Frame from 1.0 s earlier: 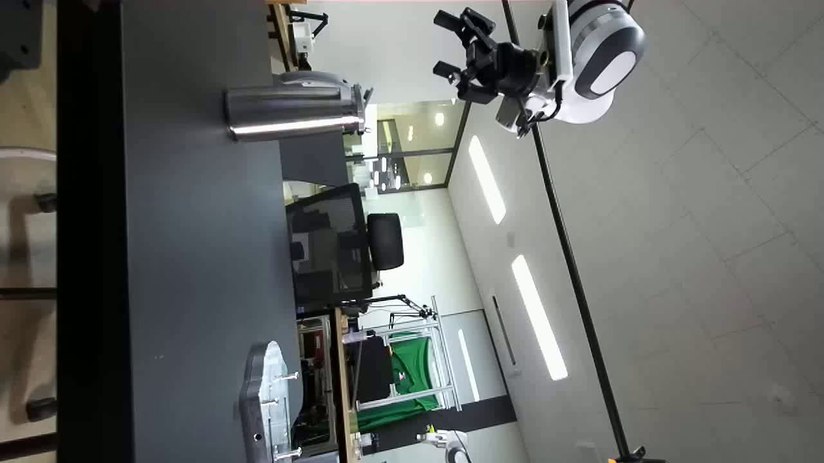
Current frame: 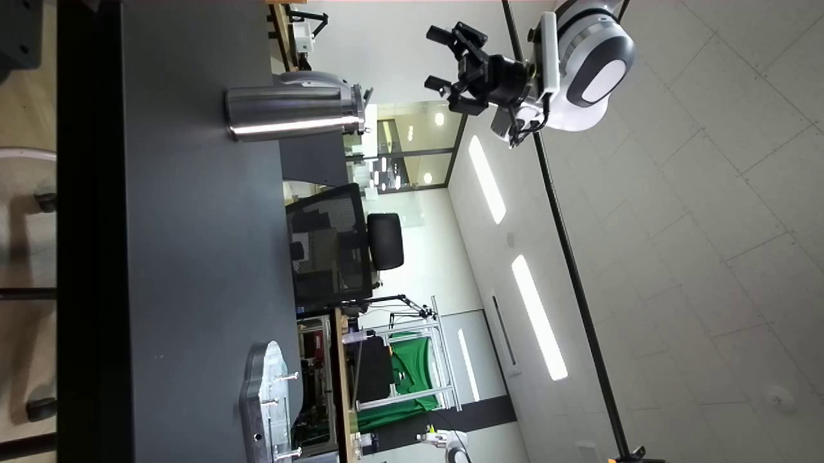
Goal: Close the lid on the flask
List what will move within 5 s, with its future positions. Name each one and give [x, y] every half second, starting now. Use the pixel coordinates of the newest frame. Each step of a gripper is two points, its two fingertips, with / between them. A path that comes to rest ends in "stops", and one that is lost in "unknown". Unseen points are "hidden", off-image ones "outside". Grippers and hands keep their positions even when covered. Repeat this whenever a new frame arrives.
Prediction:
black robot gripper: [429, 33]/[427, 81] [414, 54]/[413, 86] [400, 74]/[399, 92] [386, 92]/[384, 96] [377, 91]/[376, 94] [371, 87]/[370, 92] [366, 84]/[366, 89] [364, 78]/[364, 83] [363, 72]/[362, 77] [364, 78]/[363, 83] [369, 83]/[369, 88]

